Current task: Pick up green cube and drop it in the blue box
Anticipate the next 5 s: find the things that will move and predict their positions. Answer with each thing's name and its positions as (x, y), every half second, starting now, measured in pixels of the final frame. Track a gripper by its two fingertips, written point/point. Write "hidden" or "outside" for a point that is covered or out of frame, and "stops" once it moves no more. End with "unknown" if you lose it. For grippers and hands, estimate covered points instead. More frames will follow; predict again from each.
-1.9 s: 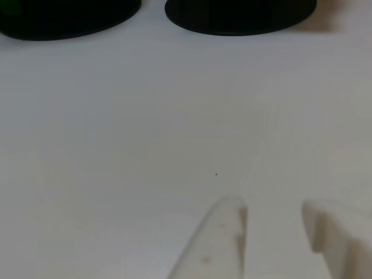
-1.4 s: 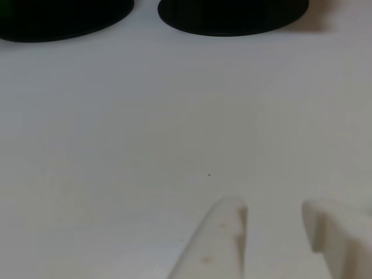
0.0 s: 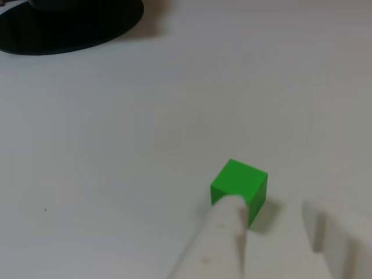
green cube: (239, 193) (236, 251) (235, 221) (248, 212) (266, 229) (268, 239) (270, 225) (278, 199) (286, 174) (314, 185) (338, 205)
white gripper: (237, 201)/(307, 203) (237, 201)/(307, 203) (237, 201)/(307, 203) (237, 201)/(307, 203) (237, 201)/(307, 203) (237, 201)/(311, 203) (237, 201)/(326, 203) (237, 201)/(347, 203) (237, 201)/(368, 203) (237, 201)/(371, 205) (237, 201)/(371, 206)

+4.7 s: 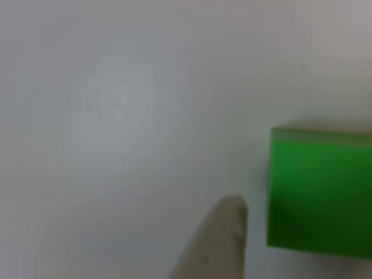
green cube: (327, 193) (345, 213) (348, 214) (341, 217) (335, 220) (328, 224) (326, 220) (324, 217) (323, 214) (323, 214) (290, 223)
white gripper: (237, 201)/(371, 206) (237, 201)/(371, 206) (237, 201)/(371, 206) (237, 201)/(368, 204) (237, 201)/(364, 202) (237, 201)/(360, 199) (237, 201)/(356, 199) (237, 201)/(352, 199) (237, 201)/(349, 199) (237, 201)/(349, 199) (237, 201)/(356, 200)

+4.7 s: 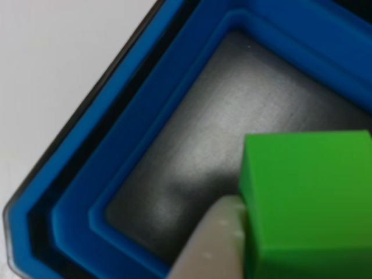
green cube: (323, 214) (269, 229) hidden hidden (208, 180) (241, 96) (255, 69) (262, 63) hidden hidden hidden
white gripper: (237, 201)/(349, 199) (237, 201)/(360, 200) stops

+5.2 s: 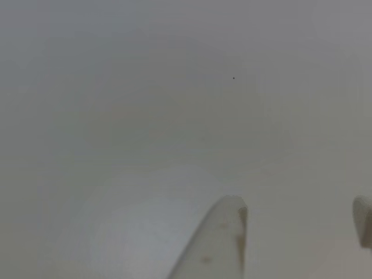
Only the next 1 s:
white gripper: (237, 201)/(358, 200) (237, 201)/(319, 203) (237, 201)/(303, 204)

